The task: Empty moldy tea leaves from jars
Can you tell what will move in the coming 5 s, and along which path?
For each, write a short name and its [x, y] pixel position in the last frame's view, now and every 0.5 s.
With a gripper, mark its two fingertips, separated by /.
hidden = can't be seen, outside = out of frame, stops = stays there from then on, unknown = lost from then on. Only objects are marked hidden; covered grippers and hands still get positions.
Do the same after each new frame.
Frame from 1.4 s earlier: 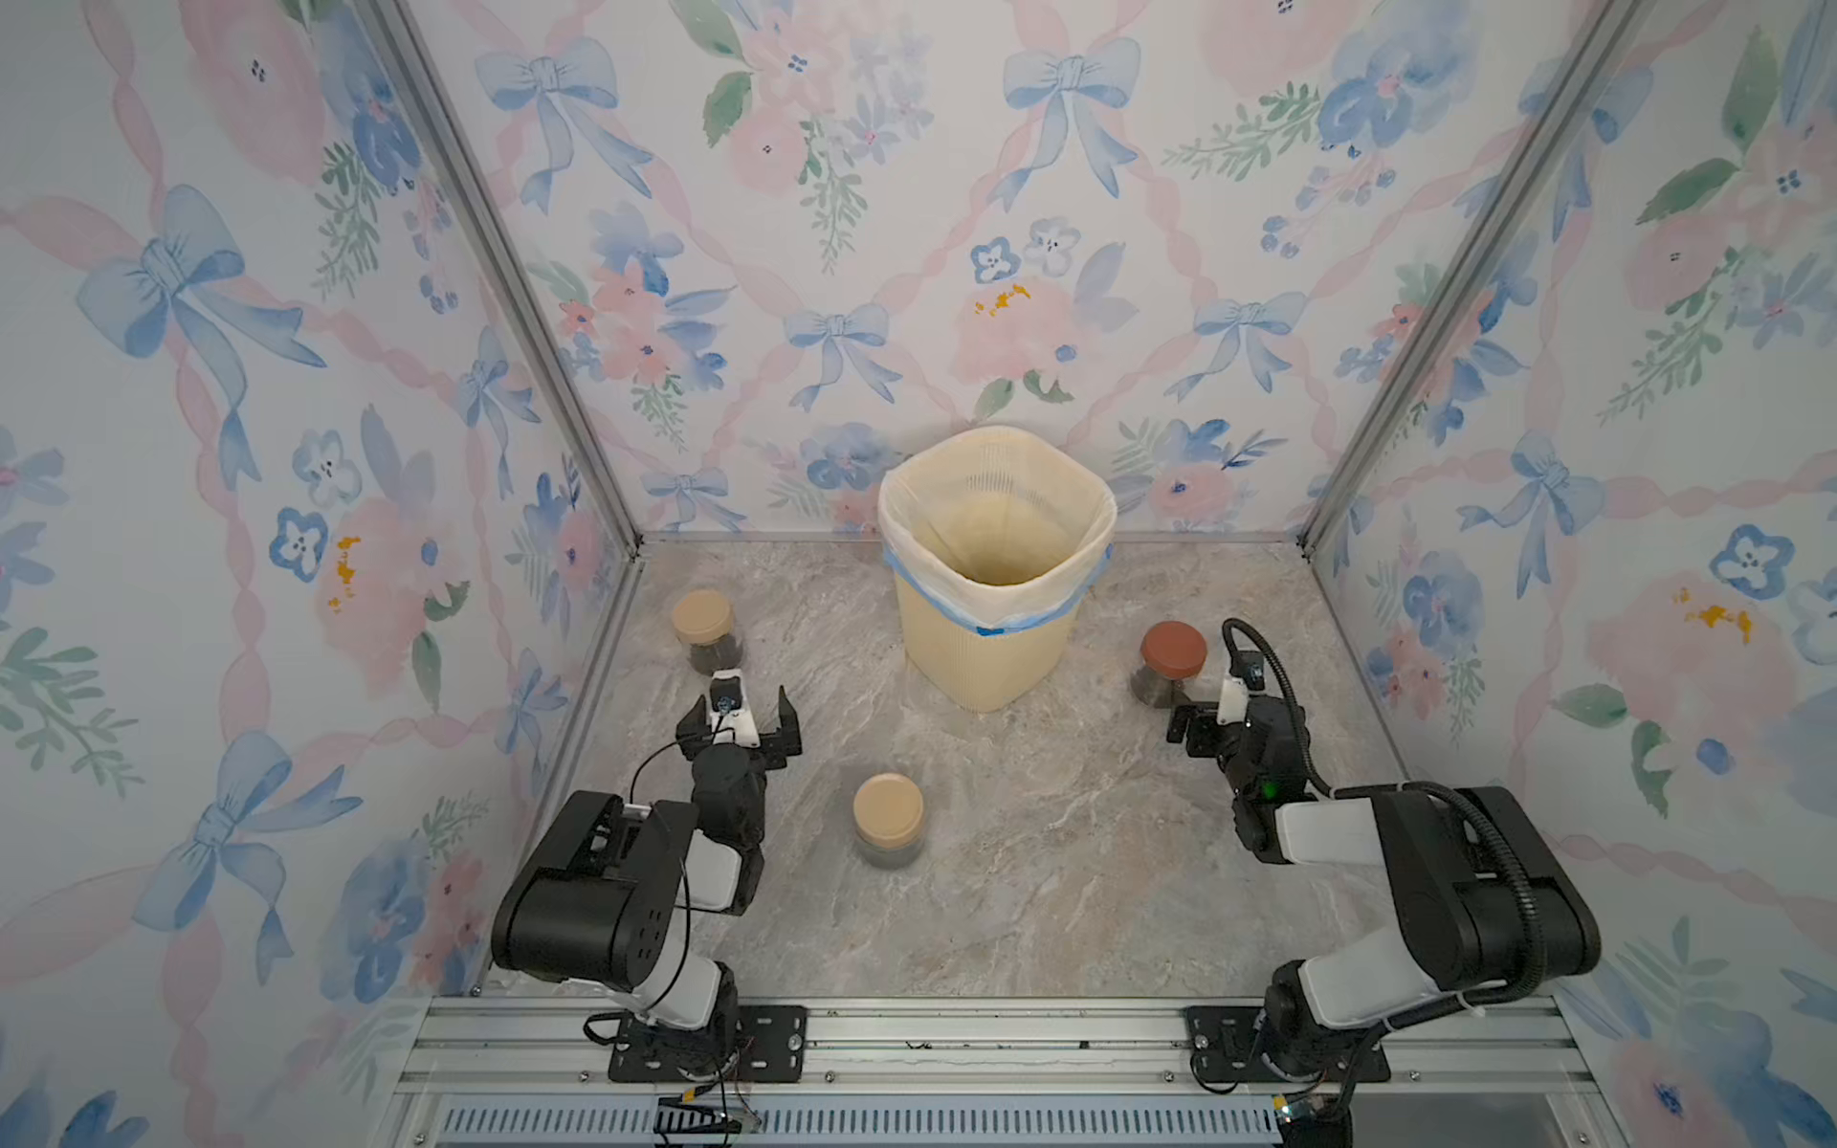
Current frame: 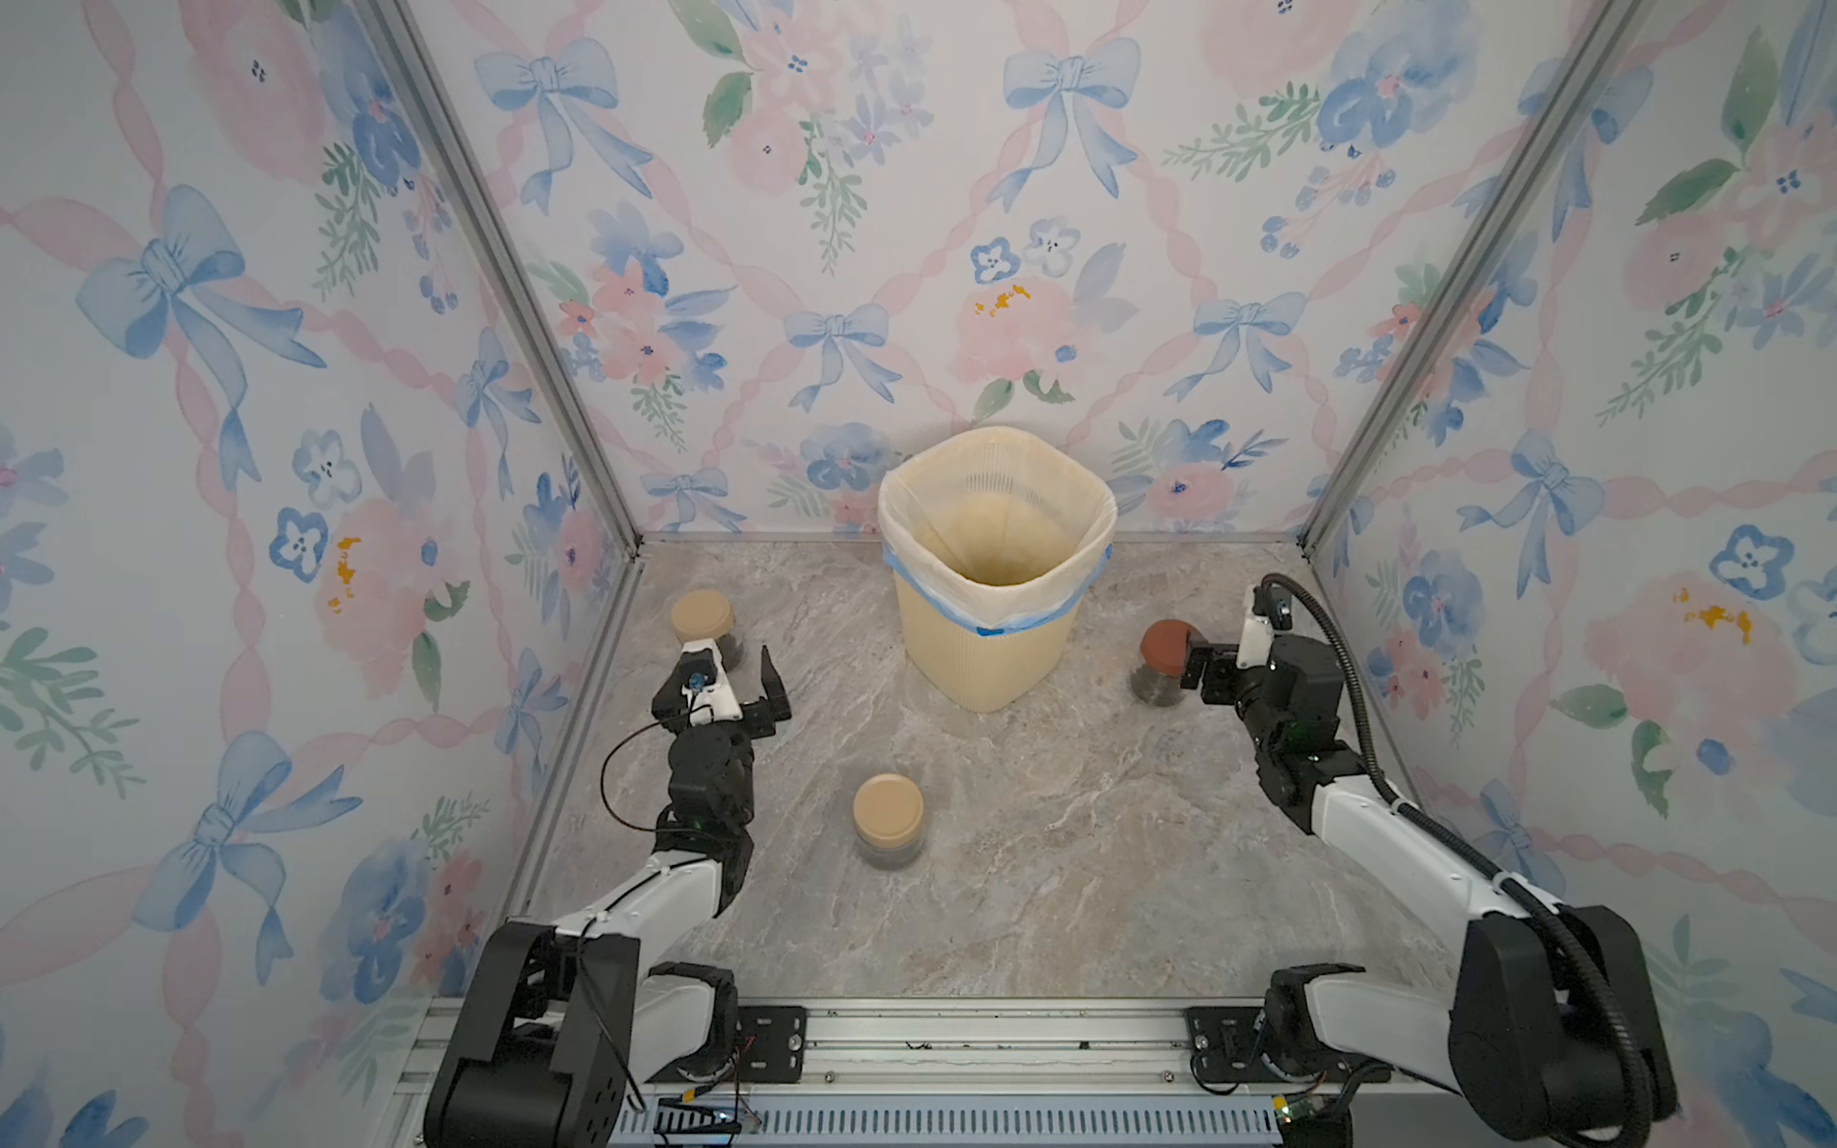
cream bin with liner: [993, 565] [993, 565] [993, 565] [993, 565] [993, 568] [993, 570] [984, 581] [996, 607] [998, 629] stops
robot's left gripper: [686, 663]/[765, 651] [690, 608]/[768, 587] [748, 593]/[812, 574] [770, 657]/[830, 642] [781, 680]/[841, 668] [782, 691]/[844, 681] stops
robot's right gripper: [1188, 635]/[1264, 637] [1170, 623]/[1243, 635] [1080, 585]/[1139, 619] [1040, 558]/[1091, 605] [1045, 554]/[1080, 585] [1062, 566]/[1088, 589] [1076, 599]/[1081, 603] [1088, 626]/[1093, 630] [1089, 639]/[1094, 643] [1084, 642]/[1091, 646] [1050, 596]/[1120, 648]

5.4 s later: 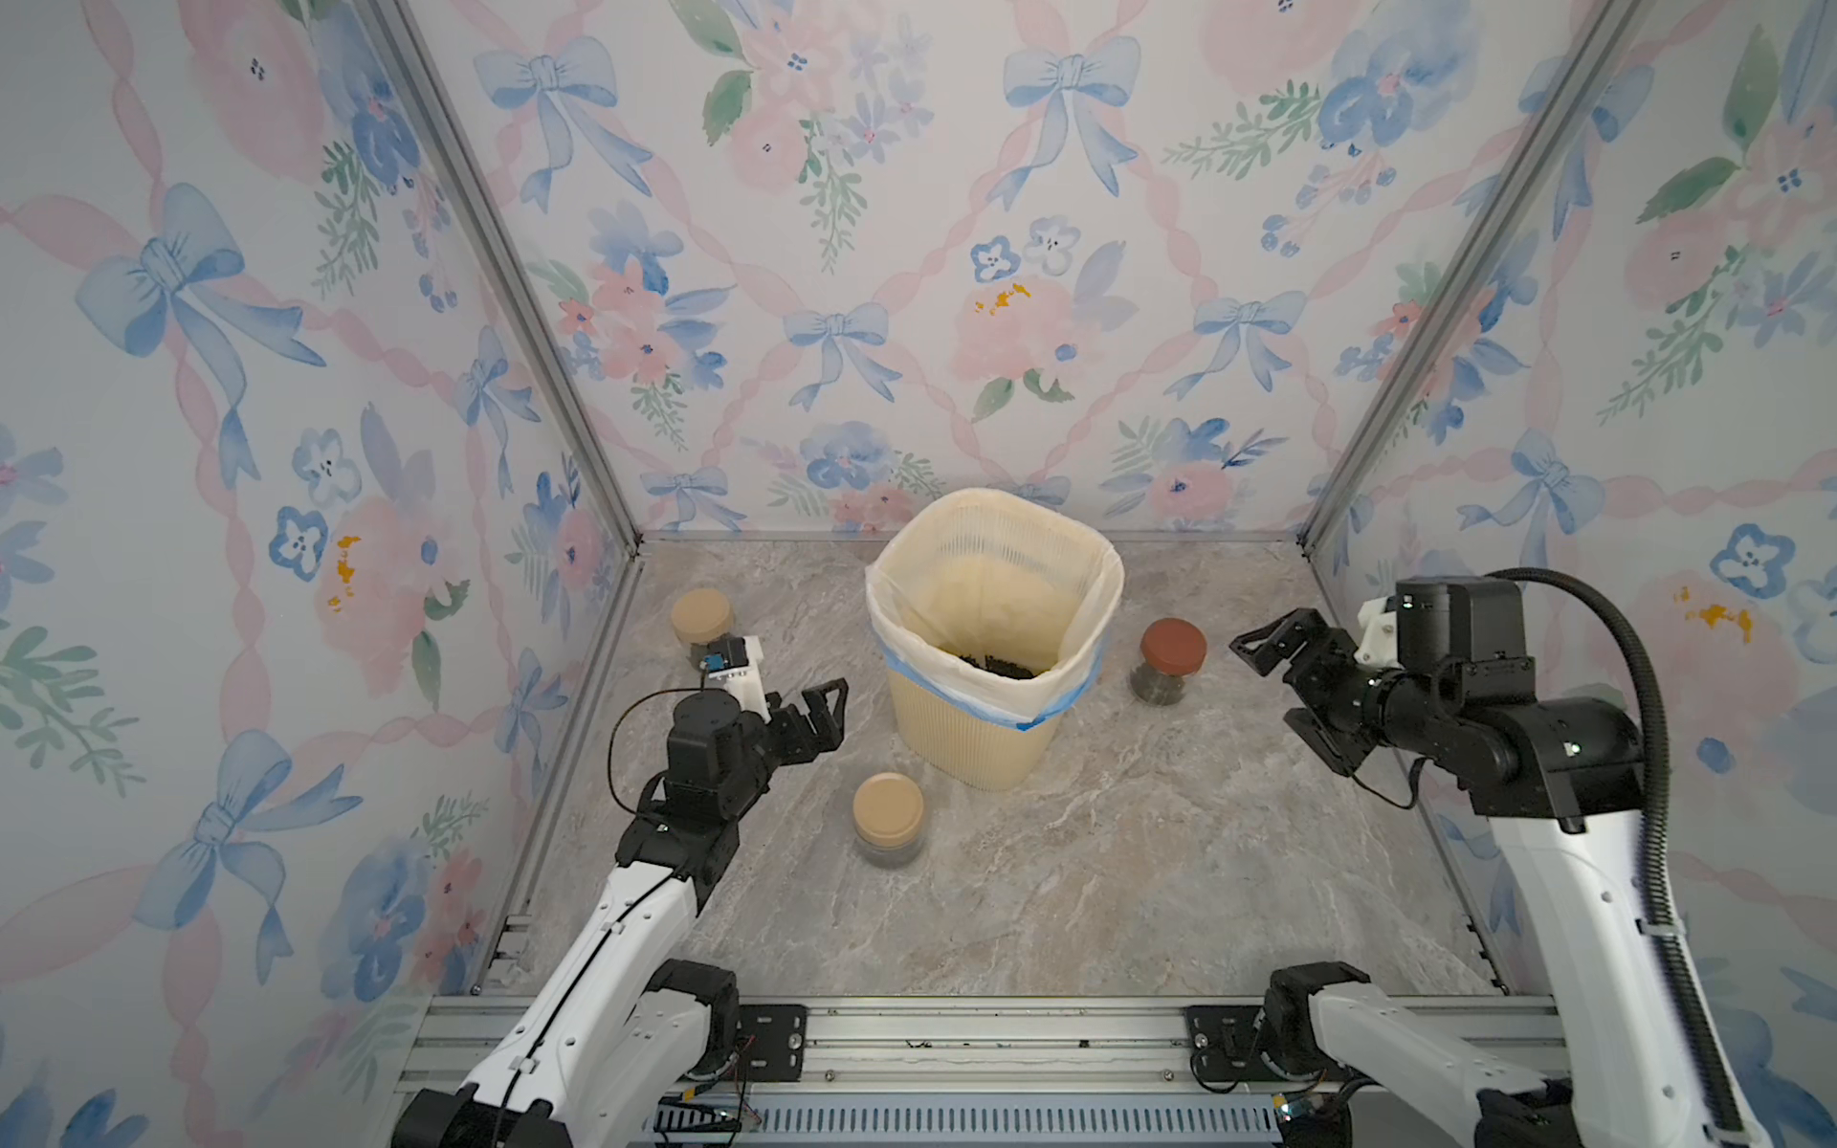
glass jar of tea leaves: [1162, 669] [1162, 669] [1162, 669] [1162, 669] [1162, 669] [1162, 670] [1159, 684] [1157, 730] [1155, 774] [1147, 793] [1136, 803]
red-brown jar lid: [1174, 649] [1174, 649] [1174, 649] [1174, 649] [1174, 649] [1174, 650] [1170, 665] [1170, 712] [1173, 758] [1171, 778] [1166, 787]
robot's left gripper: [780, 698]/[843, 687] [786, 708]/[847, 694] [791, 731]/[851, 716] [790, 733]/[851, 718] [788, 735]/[849, 719] [788, 736]/[849, 720] [787, 733]/[848, 717] [825, 736]/[885, 731] [894, 765]/[955, 789] [957, 815]/[1019, 869] [1014, 814]/[1060, 901]
robot's right gripper: [1228, 643]/[1280, 712] [1186, 612]/[1254, 647] [1150, 625]/[1220, 641] [1142, 637]/[1211, 648] [1138, 652]/[1205, 661] [1136, 655]/[1202, 664] [1136, 659]/[1197, 667] [1125, 721]/[1190, 726] [1127, 761]/[1195, 768] [1123, 778]/[1190, 790] [1113, 789]/[1174, 806]

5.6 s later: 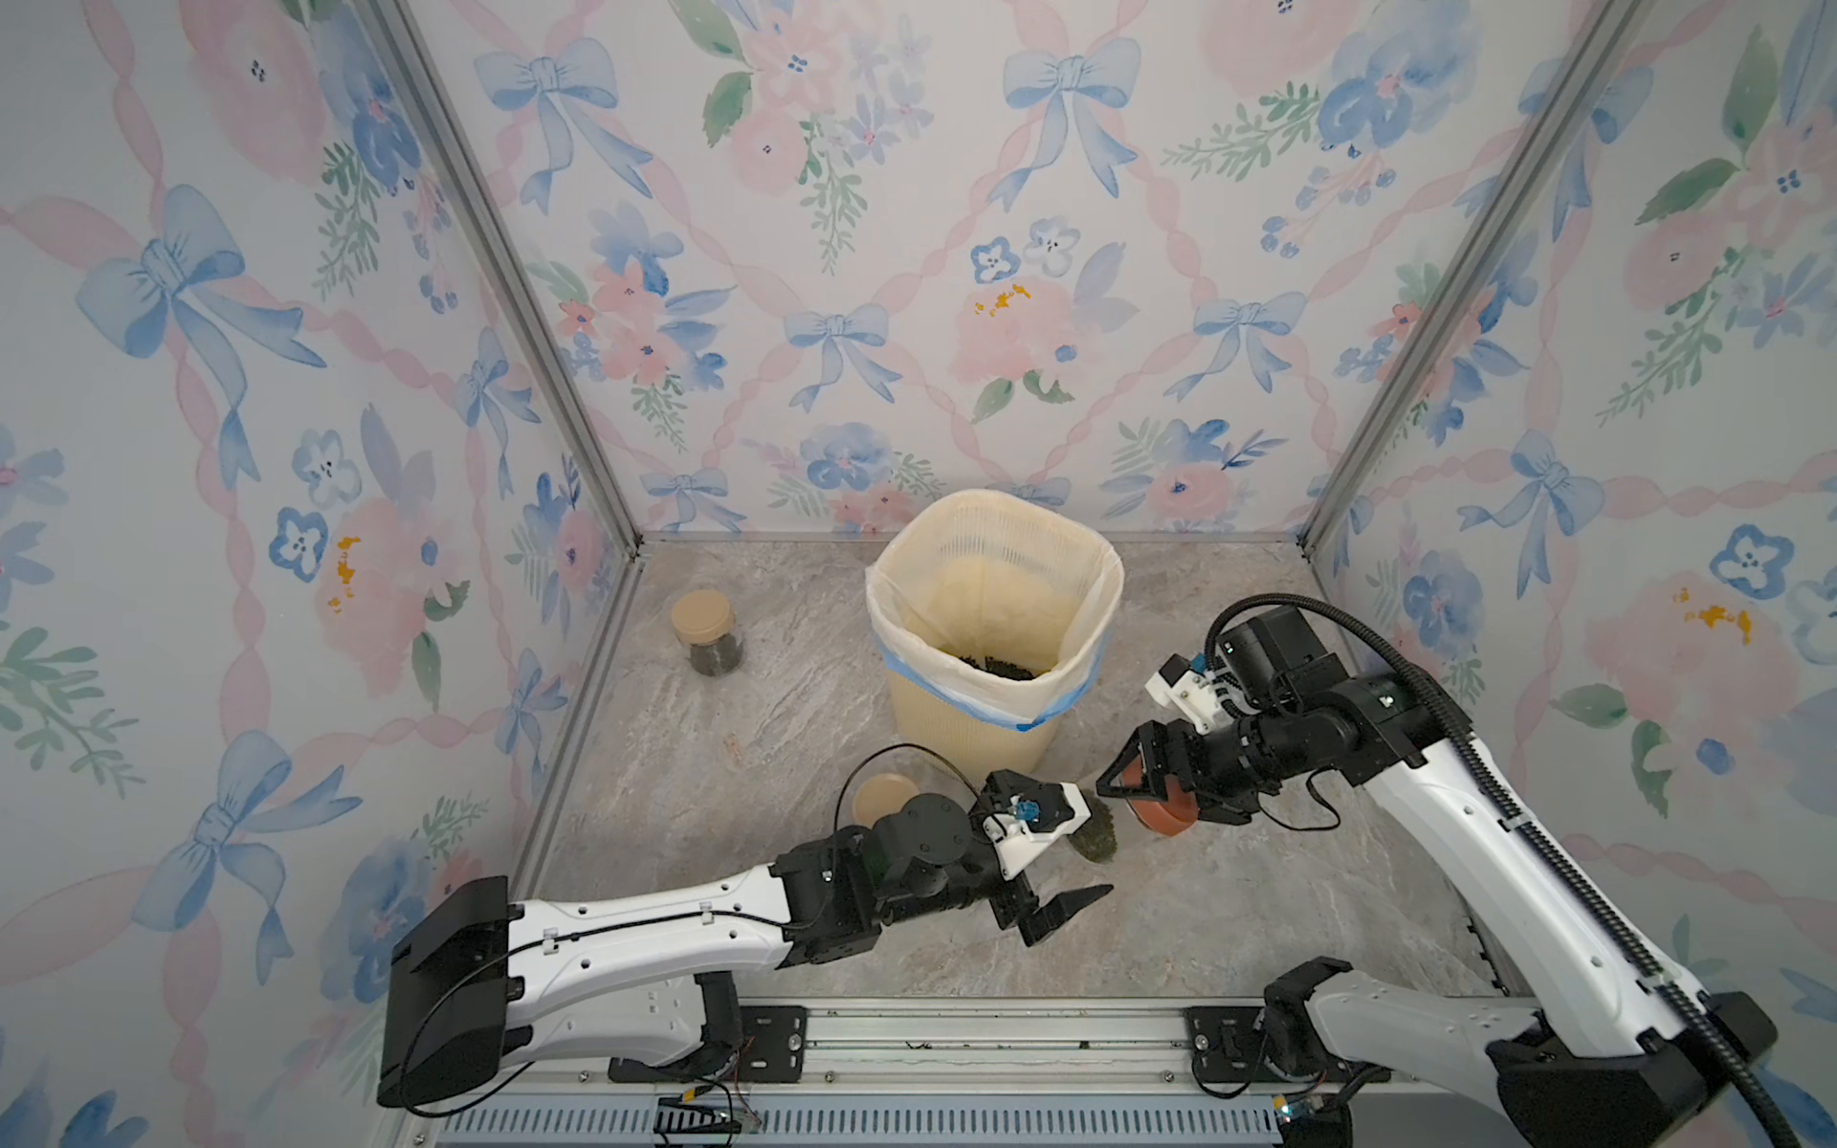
glass jar of tea leaves: [1122, 815] [1117, 823] [1108, 833] [1111, 835] [1111, 837] [1111, 839] stops
robot's left gripper: [1064, 793]/[1107, 886] [1075, 782]/[1116, 875] [1087, 789]/[1121, 877] [1094, 794]/[1123, 873] [1095, 789]/[1128, 879] [1101, 805]/[1124, 867] [1100, 800]/[1127, 874] [1098, 799]/[1125, 873] [1092, 795]/[1121, 868] [1092, 796]/[1121, 868] [1081, 807]/[1109, 878]

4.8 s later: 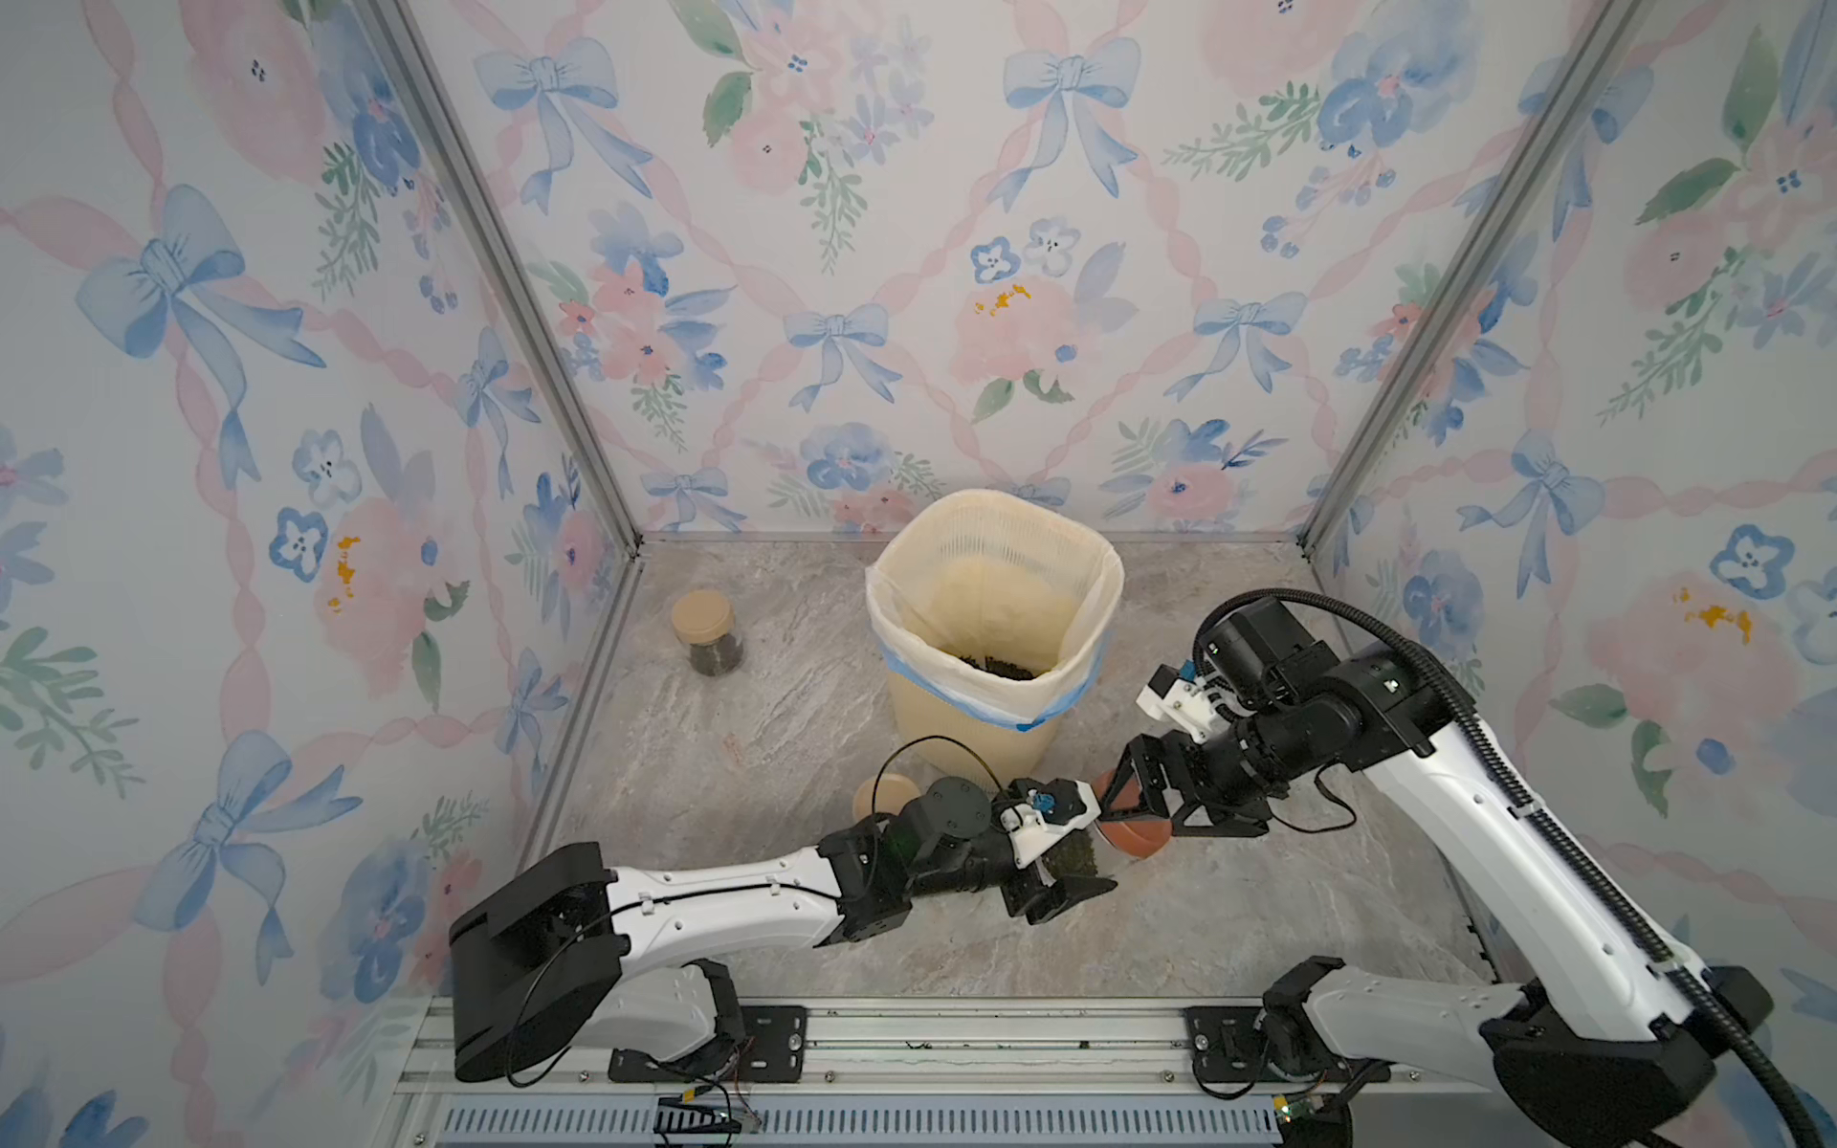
glass jar of tea leaves: [1097, 841] [1097, 844] [1097, 847] [1095, 854] [1092, 857] [1090, 855] [1088, 855] [1085, 854] [1079, 852] [1071, 847] [1056, 841]
red-brown jar lid: [1137, 821] [1137, 824] [1137, 827] [1137, 833] [1135, 837] [1135, 834] [1136, 831] [1151, 809] [1174, 775] [1200, 752] [1197, 743]
robot's left gripper: [1080, 807]/[1108, 878] [1083, 810]/[1111, 882] [1084, 812]/[1112, 885] [1086, 822]/[1112, 895] [1083, 825]/[1108, 899] [1083, 827]/[1107, 903] [1077, 828]/[1100, 906] [1075, 822]/[1098, 900] [1068, 817]/[1093, 896] [1060, 815]/[1086, 894] [1046, 812]/[1073, 890]
robot's right gripper: [1101, 813]/[1170, 829] [1103, 803]/[1172, 824] [1102, 804]/[1166, 823] [1109, 819]/[1167, 825] [1107, 827]/[1157, 824] [1115, 834]/[1156, 820] [1119, 835]/[1154, 816] [1133, 810]/[1170, 799] [1157, 764]/[1199, 772] [1173, 735]/[1230, 760] [1171, 730]/[1229, 750]

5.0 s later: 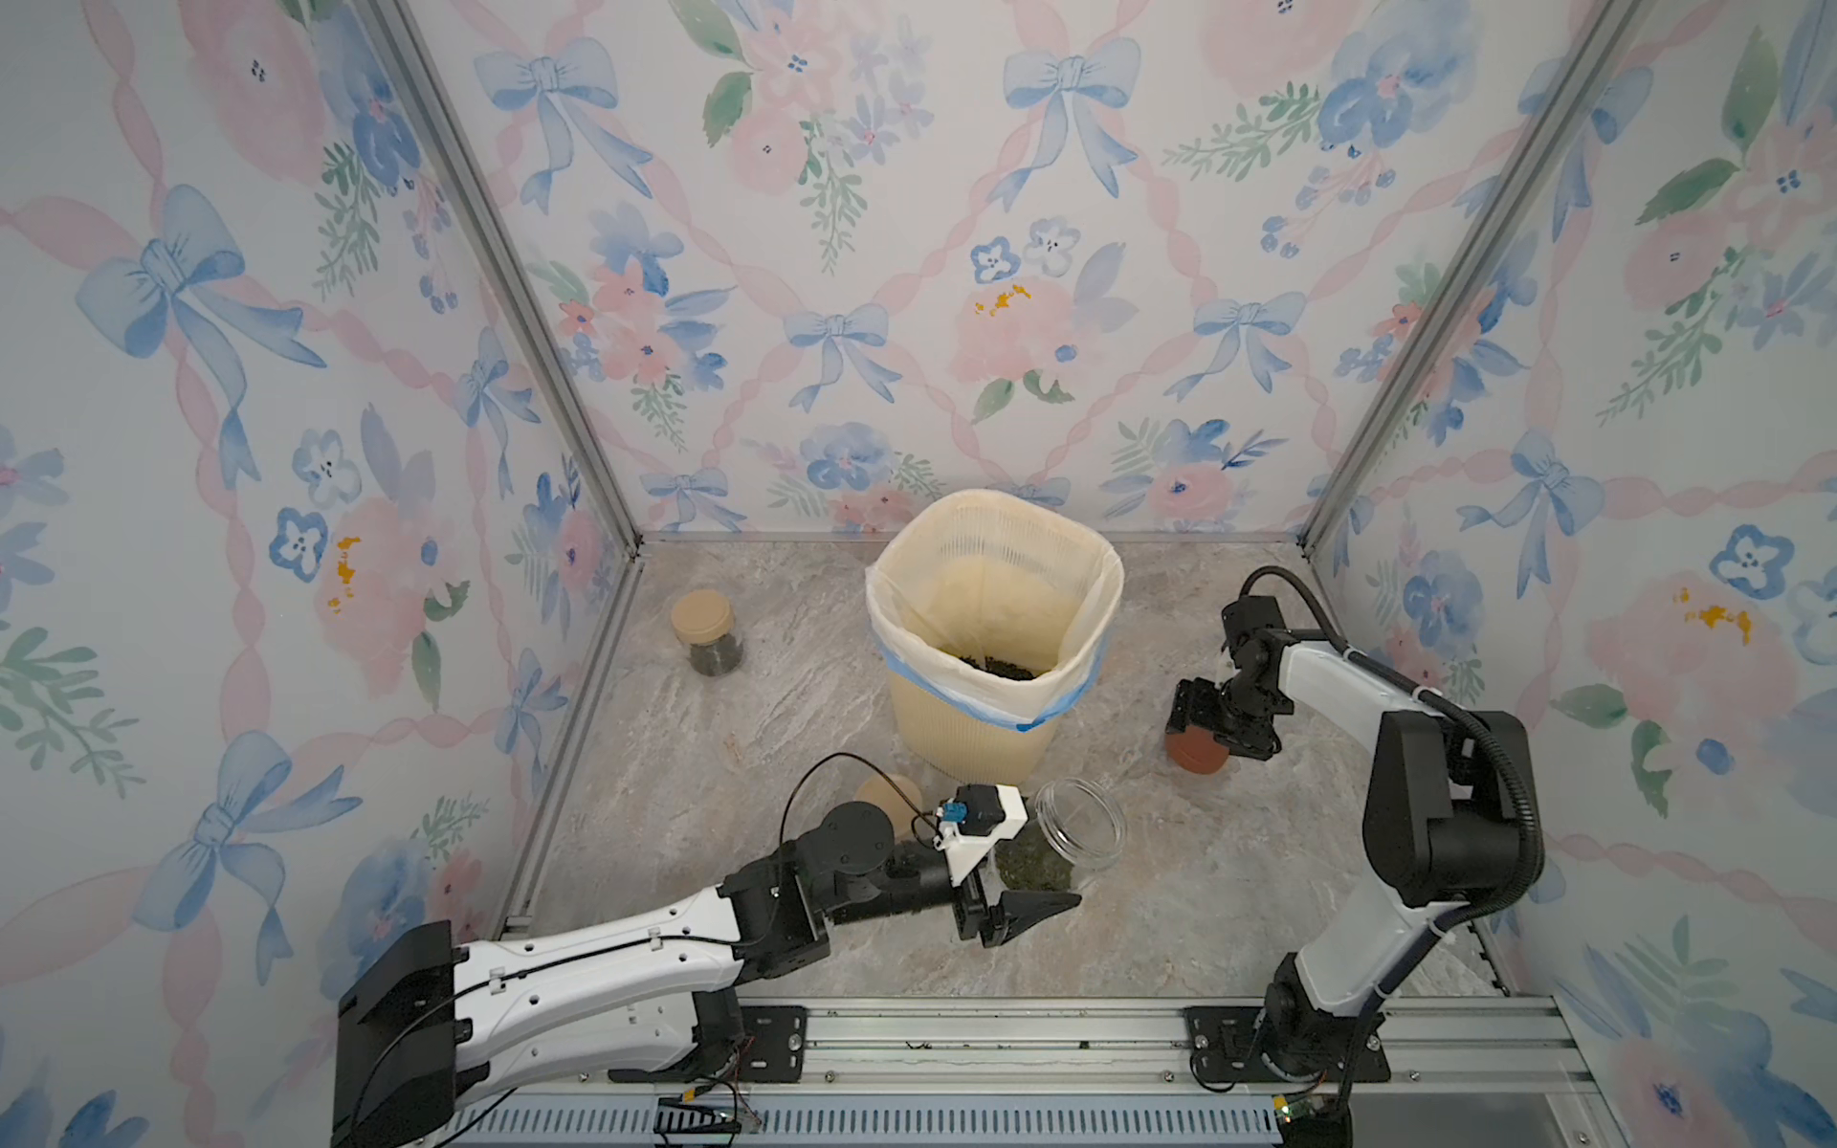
glass jar of tea leaves: [1056, 841] [1044, 835] [1041, 835] [1039, 834] [1039, 832] [1044, 820] [1046, 807] [1042, 802] [1039, 798] [1038, 792] [1039, 779]
robot's left gripper: [1046, 812]/[1073, 890] [1033, 810]/[1062, 887] [1031, 809]/[1061, 885] [1031, 809]/[1061, 885] [1028, 805]/[1061, 877] [1029, 799]/[1066, 866] [1035, 786]/[1075, 851] [1034, 785]/[1075, 848] [1035, 779]/[1076, 842] [1034, 779]/[1076, 842] [1030, 750]/[1080, 824]
robot's right gripper: [1171, 730]/[1229, 750] [1188, 733]/[1246, 751] [1187, 728]/[1246, 745] [1177, 732]/[1245, 752] [1183, 681]/[1255, 704] [1126, 772]/[1182, 764] [1080, 819]/[1125, 784] [1055, 799]/[1103, 761] [1024, 804]/[1074, 764] [1021, 797]/[1066, 762] [1023, 776]/[1068, 739]

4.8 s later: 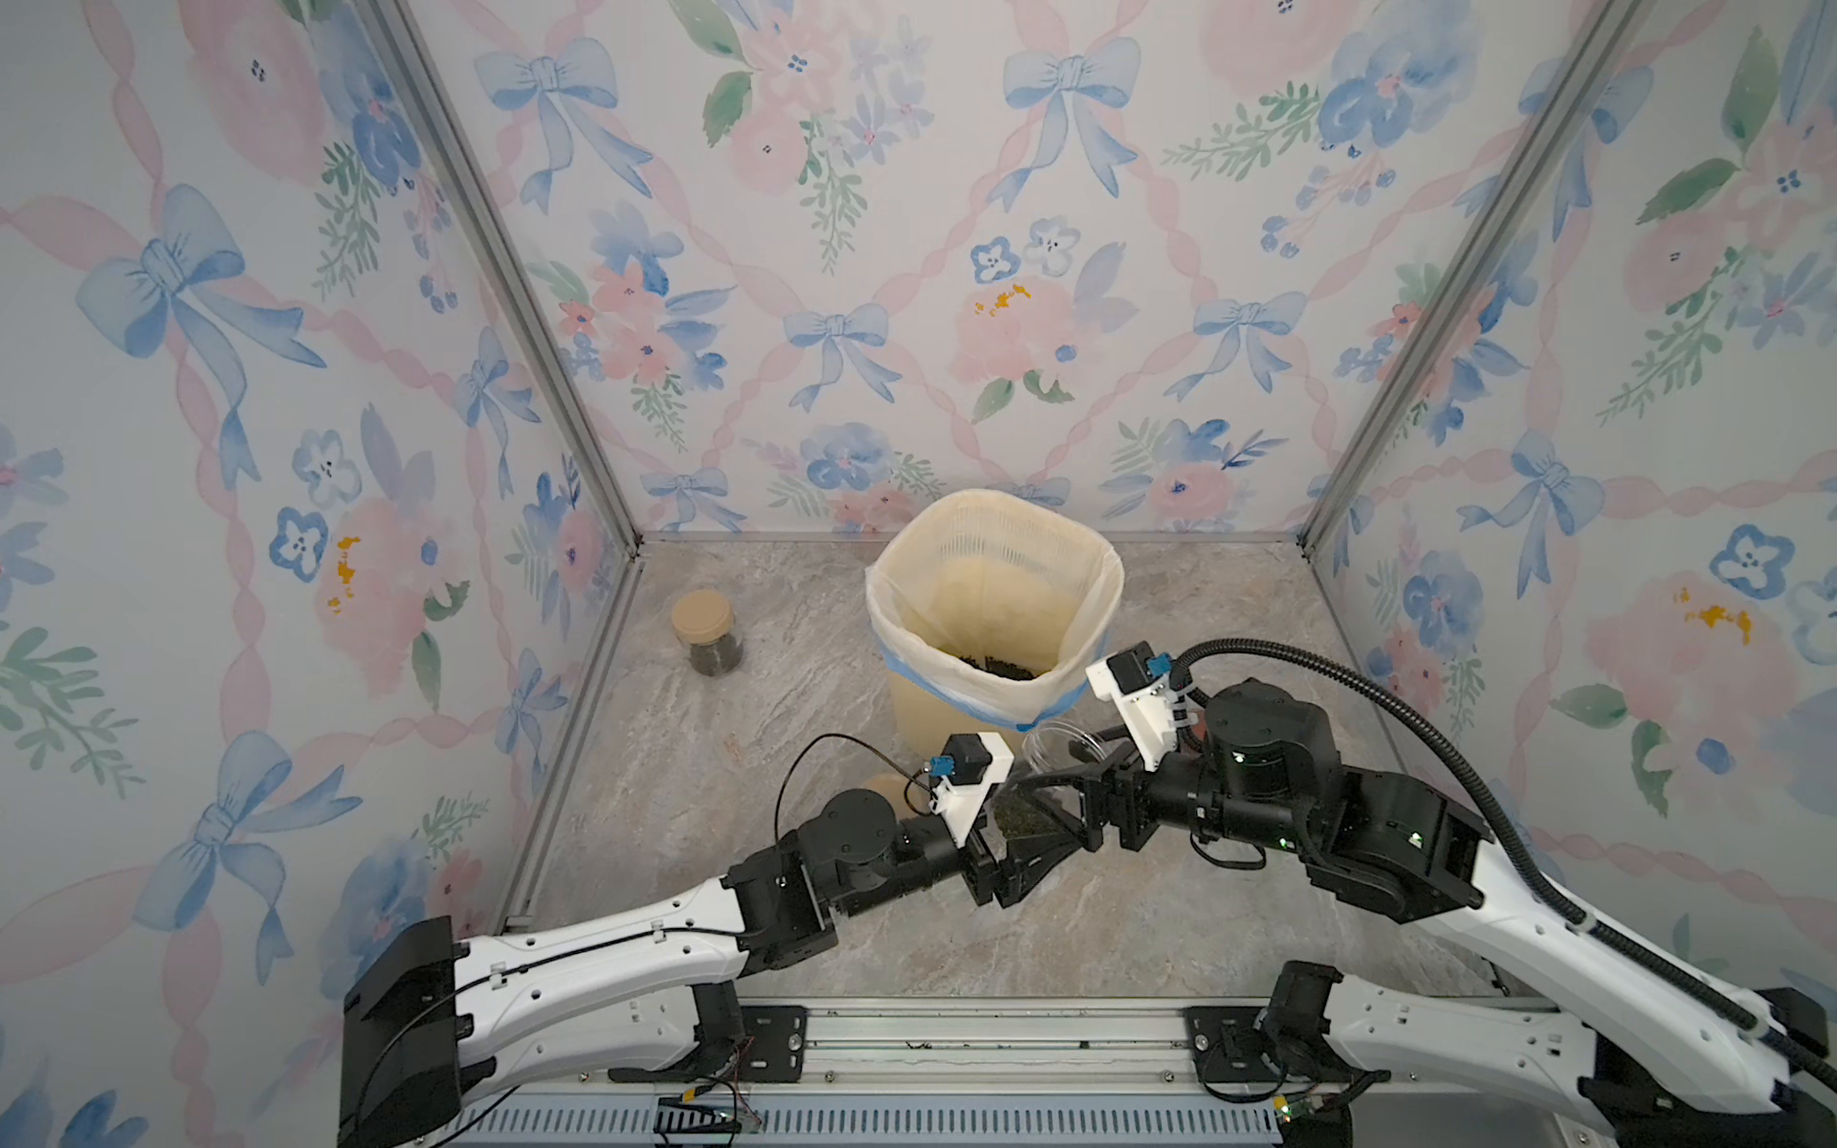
glass jar of tea leaves: [1036, 786] [1034, 760] [1003, 697] [994, 624] [989, 592] [986, 588] [985, 587] [987, 591] [984, 580] [987, 555] [990, 540]
robot's left gripper: [1034, 767]/[1077, 830] [1006, 719]/[1067, 795] [961, 666]/[1037, 730] [936, 585]/[1017, 636] [946, 566]/[1018, 621] [965, 561]/[1030, 619] [970, 563]/[1024, 612] [973, 569]/[1026, 616] [964, 560]/[1021, 602] [970, 525]/[1031, 559] [964, 531]/[1026, 553]
robot's right gripper: [1022, 786]/[1067, 749] [1015, 761]/[1061, 725] [983, 673]/[1028, 652] [1007, 562]/[1034, 580] [994, 536]/[1008, 571] [991, 539]/[1001, 577] [993, 540]/[1002, 578] [991, 545]/[1006, 588] [998, 546]/[1014, 589] [1044, 541]/[1059, 581] [1087, 567]/[1125, 580]

